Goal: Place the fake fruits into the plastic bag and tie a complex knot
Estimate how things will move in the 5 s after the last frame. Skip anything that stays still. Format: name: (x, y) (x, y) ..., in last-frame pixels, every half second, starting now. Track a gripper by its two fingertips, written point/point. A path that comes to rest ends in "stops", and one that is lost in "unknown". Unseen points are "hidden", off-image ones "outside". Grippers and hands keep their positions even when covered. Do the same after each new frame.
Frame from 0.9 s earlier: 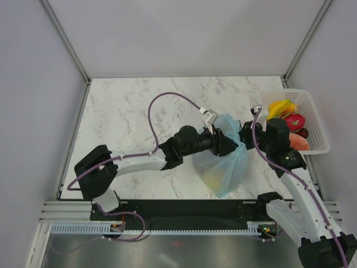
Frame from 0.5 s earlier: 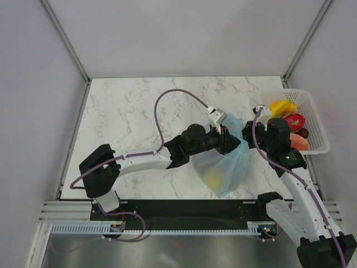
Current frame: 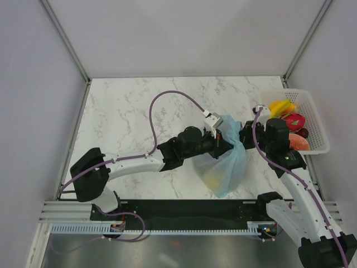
light blue plastic bag with fruit: (221, 157) (220, 158) (220, 159) (217, 159) (208, 161) (209, 160) (210, 160) (209, 157) (207, 148) (196, 142) (186, 137)
left gripper: (233, 146)/(232, 148) (221, 152)/(220, 153) (208, 152)/(207, 154) (193, 150)/(191, 152) (174, 154)/(173, 156) (179, 151)/(178, 152) (181, 148)/(181, 150) (180, 141)/(179, 143) (173, 127)/(172, 129) (161, 123)/(160, 125) (151, 121)/(149, 125)
right gripper: (239, 133)/(240, 137) (235, 137)/(236, 139) (239, 134)/(240, 136) (249, 139)/(249, 141) (259, 146)/(260, 147) (244, 133)/(250, 148) (232, 138)/(240, 151) (226, 139)/(233, 148) (227, 130)/(229, 133) (219, 122)/(221, 126) (210, 115)/(213, 123)

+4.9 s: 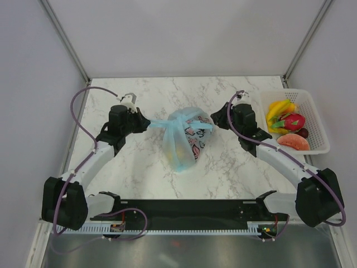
light blue plastic bag with fruit: (186, 137) (186, 137) (186, 137) (186, 137) (186, 137) (186, 137) (187, 136) (188, 132) (190, 132) (198, 131) (200, 130)
left gripper: (150, 122)/(149, 123) (154, 118)/(148, 132) (148, 116)/(155, 127) (142, 113)/(162, 123) (153, 118)/(165, 124) (166, 123)/(166, 125) (166, 115)/(167, 118) (161, 113)/(162, 116) (152, 120)/(153, 122) (143, 121)/(143, 123) (134, 107)/(143, 112)
right gripper: (211, 115)/(214, 122) (206, 116)/(213, 126) (208, 120)/(212, 127) (209, 124)/(212, 128) (210, 125)/(211, 128) (210, 124)/(212, 128) (213, 119)/(214, 122) (217, 118)/(218, 120) (225, 124)/(226, 126) (236, 124)/(237, 126) (234, 115)/(239, 118)

